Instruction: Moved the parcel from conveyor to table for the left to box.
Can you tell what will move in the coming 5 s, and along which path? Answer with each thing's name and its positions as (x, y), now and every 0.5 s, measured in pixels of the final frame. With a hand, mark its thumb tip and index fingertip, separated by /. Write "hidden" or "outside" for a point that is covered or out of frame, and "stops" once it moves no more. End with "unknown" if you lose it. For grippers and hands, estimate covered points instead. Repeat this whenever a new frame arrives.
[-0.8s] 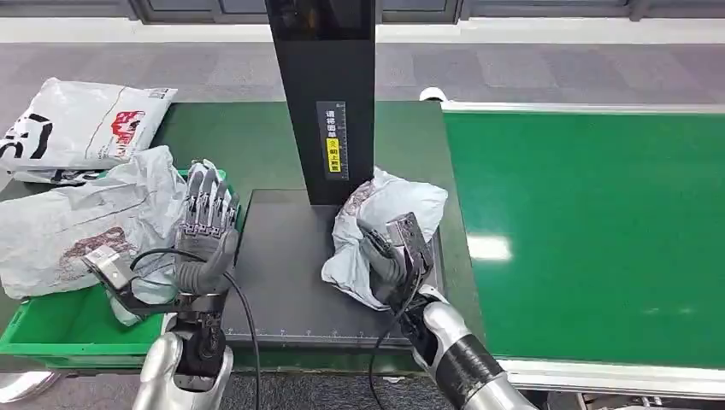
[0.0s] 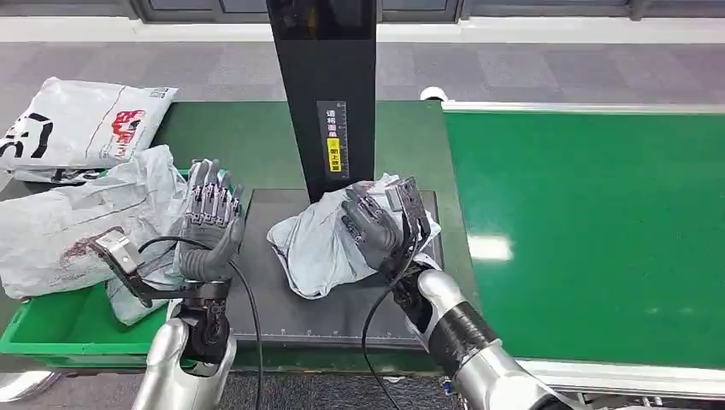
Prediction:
crumpled light grey parcel bag: (347, 234) (346, 234) (346, 234) (348, 232) (347, 227) (330, 219) (324, 221) stops
left robot hand: (240, 219)/(228, 173) (239, 235)/(230, 189) (277, 244)/(284, 210) (341, 248)/(373, 235) (361, 243)/(392, 235) (345, 226)/(363, 212) (340, 224)/(358, 211) (344, 223)/(355, 209) (349, 204)/(332, 176) (315, 151)/(278, 89) (328, 164)/(321, 153)
right robot hand: (357, 240)/(344, 204) (367, 249)/(371, 212) (456, 239)/(473, 208) (597, 217)/(624, 196) (590, 224)/(636, 191) (592, 234)/(638, 205) (592, 234)/(638, 205) (593, 235)/(637, 205) (598, 239)/(633, 205) (597, 243)/(629, 209) (578, 231)/(608, 197)

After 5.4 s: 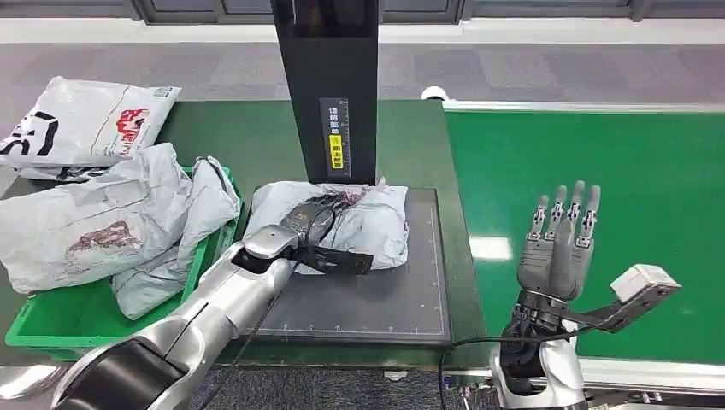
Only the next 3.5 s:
crumpled light grey parcel bag: (328, 224) (328, 224) (348, 193) (161, 104) (3, 142) (136, 187) (158, 202) (157, 201)
left robot hand: (351, 207)/(356, 190) (349, 213)/(346, 200) (346, 195)/(337, 173) (179, 133)/(159, 96) (16, 176)/(1, 142) (165, 185)/(145, 159) (196, 198)/(175, 171) (189, 189)/(167, 159)
right robot hand: (566, 219)/(596, 186) (568, 221)/(597, 187) (586, 231)/(619, 200) (603, 246)/(634, 215) (604, 248)/(636, 224) (601, 245)/(632, 215) (600, 246)/(630, 214) (604, 249)/(635, 220)

